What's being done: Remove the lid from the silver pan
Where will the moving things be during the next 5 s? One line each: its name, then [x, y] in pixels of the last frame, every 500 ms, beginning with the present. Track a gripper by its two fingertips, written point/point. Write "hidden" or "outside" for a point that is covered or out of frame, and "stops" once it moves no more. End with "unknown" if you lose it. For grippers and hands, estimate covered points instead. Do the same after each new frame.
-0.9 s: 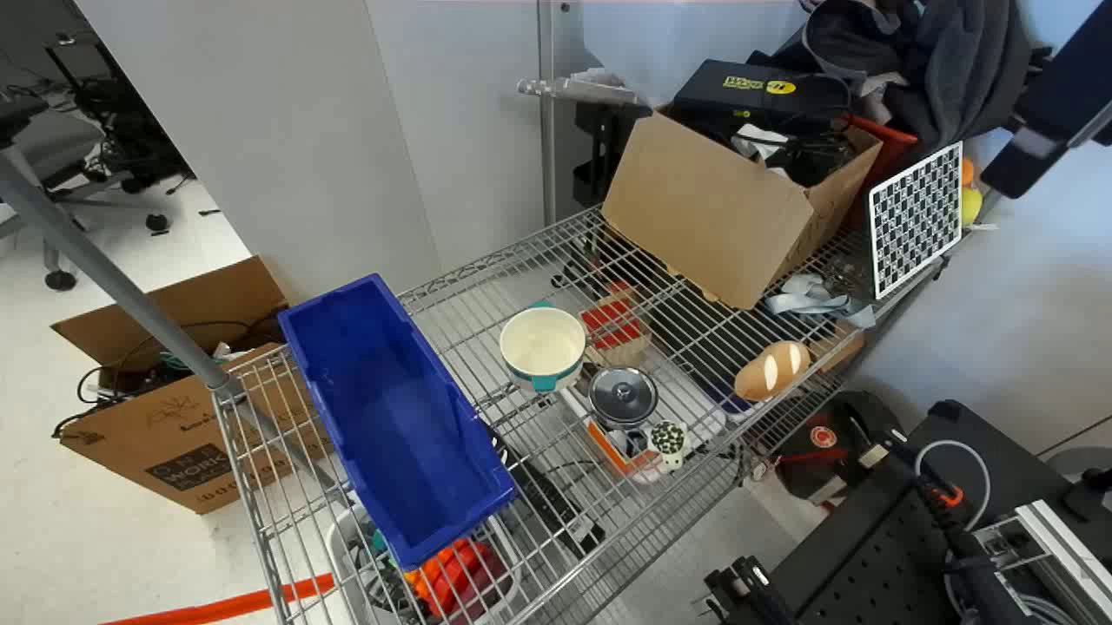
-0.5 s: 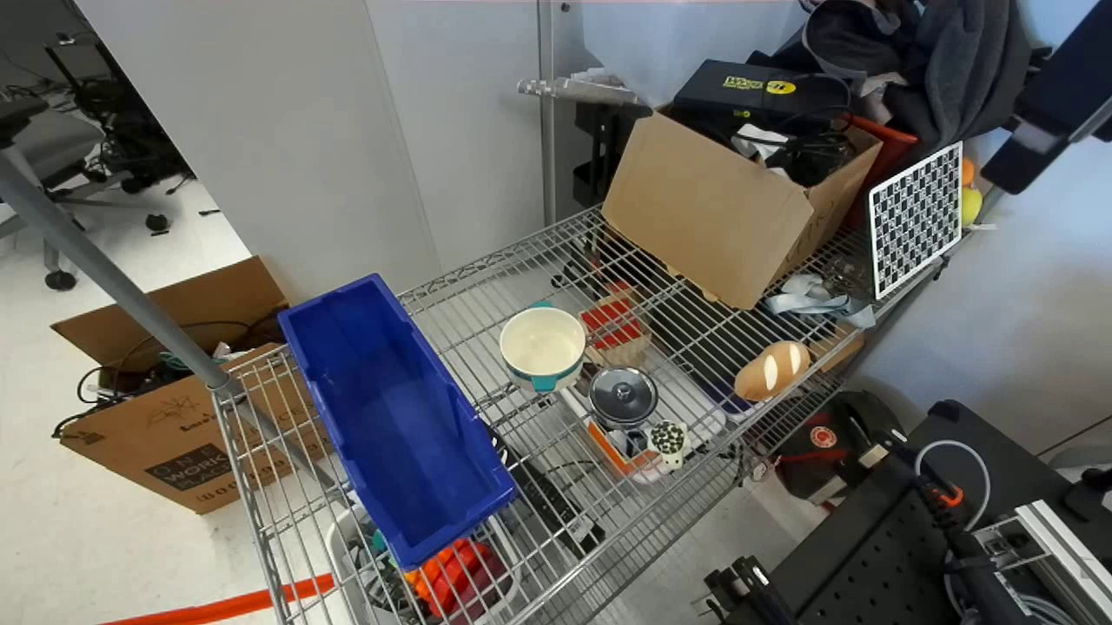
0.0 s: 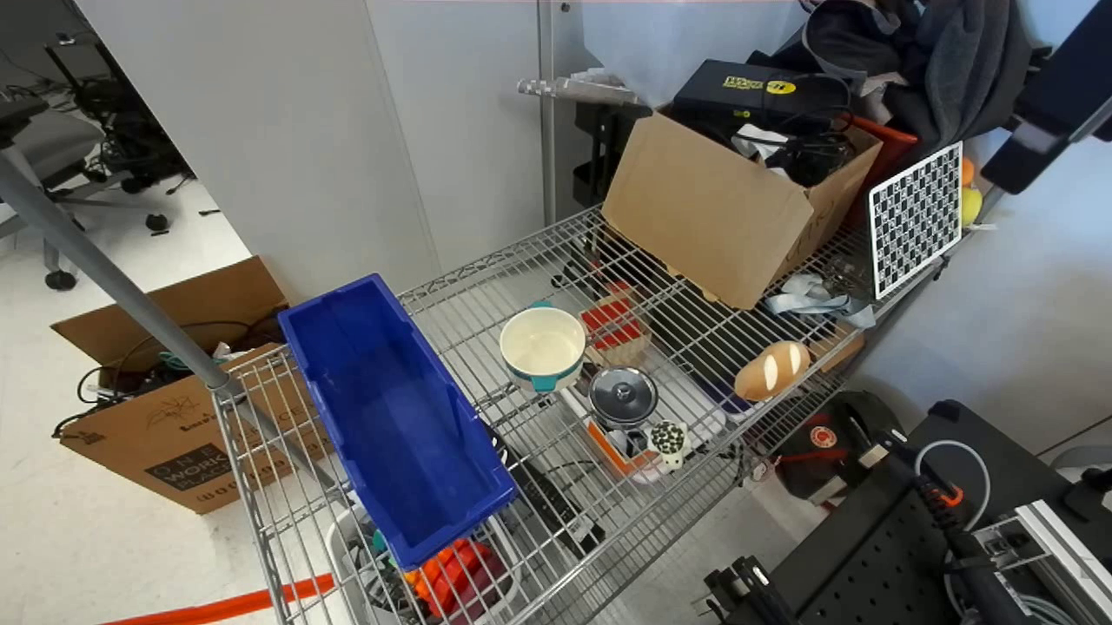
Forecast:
silver pan lid: [622, 394] [622, 394] [622, 394] [622, 394] [622, 394] [622, 394] [622, 394] [626, 375] [631, 348] [639, 320] [682, 282]
gripper: [1091, 133]/[1004, 182] [996, 152]/[911, 193] [806, 245]/[734, 271] [729, 302]/[669, 326] [688, 333]/[636, 361] [663, 361]/[615, 392] [654, 374]/[609, 406] [633, 380]/[612, 394] [626, 379]/[616, 386] [647, 312]/[637, 317] [693, 276]/[682, 279]

